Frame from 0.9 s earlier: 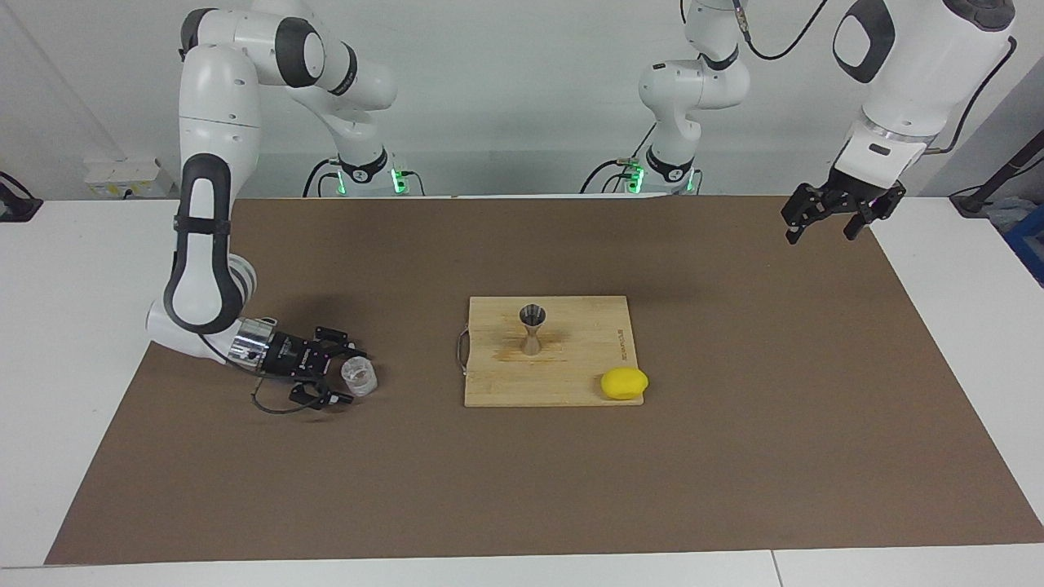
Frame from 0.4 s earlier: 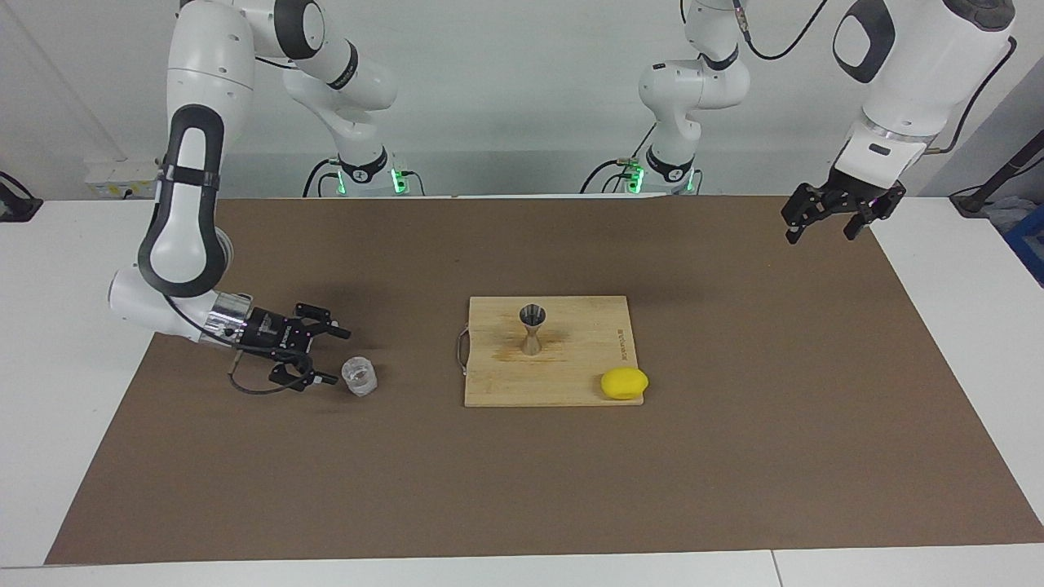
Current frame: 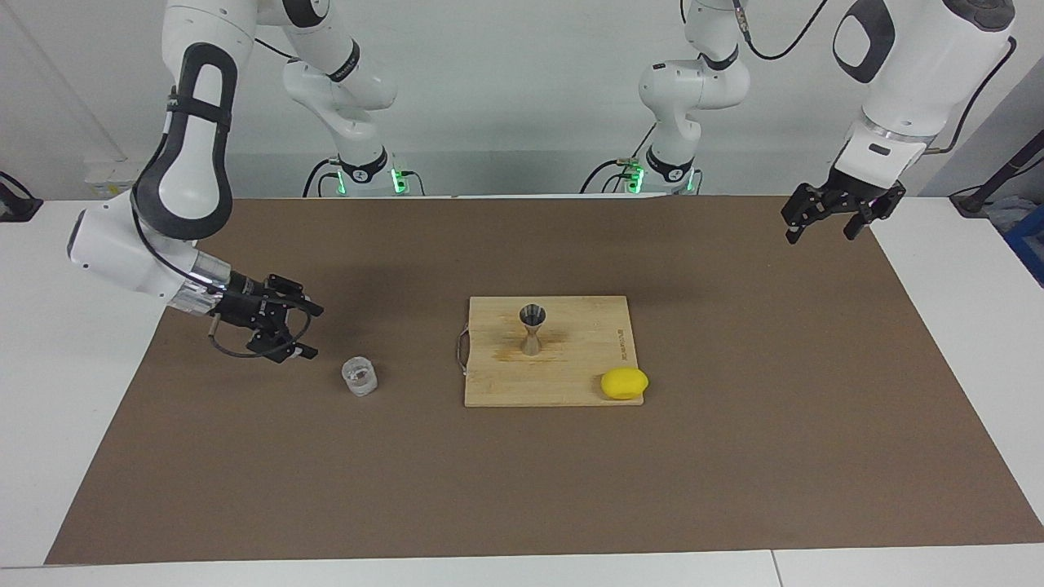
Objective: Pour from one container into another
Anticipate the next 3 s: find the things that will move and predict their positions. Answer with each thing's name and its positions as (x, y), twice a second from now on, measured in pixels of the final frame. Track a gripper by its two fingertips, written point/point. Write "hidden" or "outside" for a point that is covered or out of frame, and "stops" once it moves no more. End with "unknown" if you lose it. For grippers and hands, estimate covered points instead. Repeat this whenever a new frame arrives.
robot's right gripper: (321, 315)/(316, 354) (268, 305)/(291, 333) (242, 269)/(289, 285) (205, 221)/(262, 232) (218, 215)/(276, 224) (213, 207)/(272, 213) (214, 208)/(273, 214)

